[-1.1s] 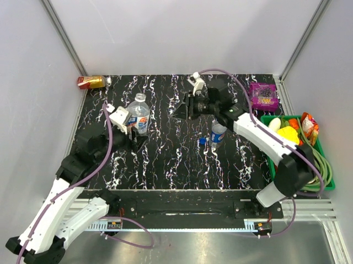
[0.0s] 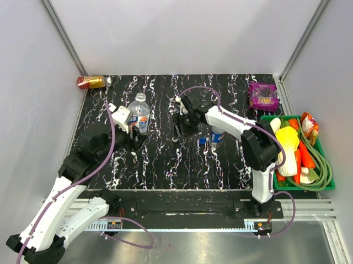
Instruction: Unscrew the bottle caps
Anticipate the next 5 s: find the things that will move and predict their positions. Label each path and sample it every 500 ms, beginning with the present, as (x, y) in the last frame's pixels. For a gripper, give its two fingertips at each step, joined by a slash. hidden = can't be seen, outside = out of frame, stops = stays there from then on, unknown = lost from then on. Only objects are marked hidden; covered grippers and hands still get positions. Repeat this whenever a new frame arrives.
clear bottle with blue, orange and white label: (138, 116) (139, 117) (142, 119) (155, 127) (157, 130) (156, 131) (157, 134) (162, 136) (169, 140) (173, 144) (176, 148)
white and blue bottle cap: (175, 139) (176, 132) (177, 129) (177, 129) (177, 129) (177, 129) (177, 129) (177, 129) hidden hidden (177, 129)
robot's left gripper: (136, 128)/(147, 135) (136, 129)/(147, 135) (140, 130)/(150, 137) (157, 136)/(164, 145) (157, 138)/(163, 147) (155, 138)/(162, 147) (148, 130)/(160, 145) (144, 128)/(158, 142) (140, 127)/(155, 141) stops
robot's right gripper: (175, 139)/(185, 137) (169, 124)/(183, 121) (165, 112)/(176, 106) (162, 107)/(167, 98) (157, 106)/(158, 105) (157, 107)/(158, 106) (157, 110)/(159, 108) (160, 112)/(163, 110) (163, 124)/(166, 121) (167, 131)/(170, 128) (168, 135)/(172, 131)

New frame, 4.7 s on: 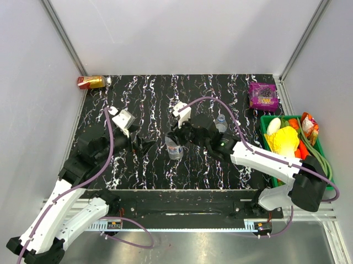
robot's left gripper: (140, 126)/(155, 140) (141, 126)/(156, 139) (140, 126)/(156, 139) (140, 127)/(156, 140) (140, 127)/(156, 140) (142, 128)/(158, 139) (137, 130)/(154, 138) (130, 130)/(149, 135) (121, 129)/(138, 129) (117, 123)/(131, 119) (108, 110)/(124, 106)
robot's right gripper: (168, 133)/(171, 129) (170, 139)/(173, 135) (170, 139)/(174, 135) (168, 140)/(178, 130) (164, 131)/(180, 117) (161, 127)/(177, 113) (160, 121)/(177, 110) (189, 99)/(206, 97) (223, 94)/(238, 100) (241, 100)/(257, 108) (249, 105)/(266, 111)

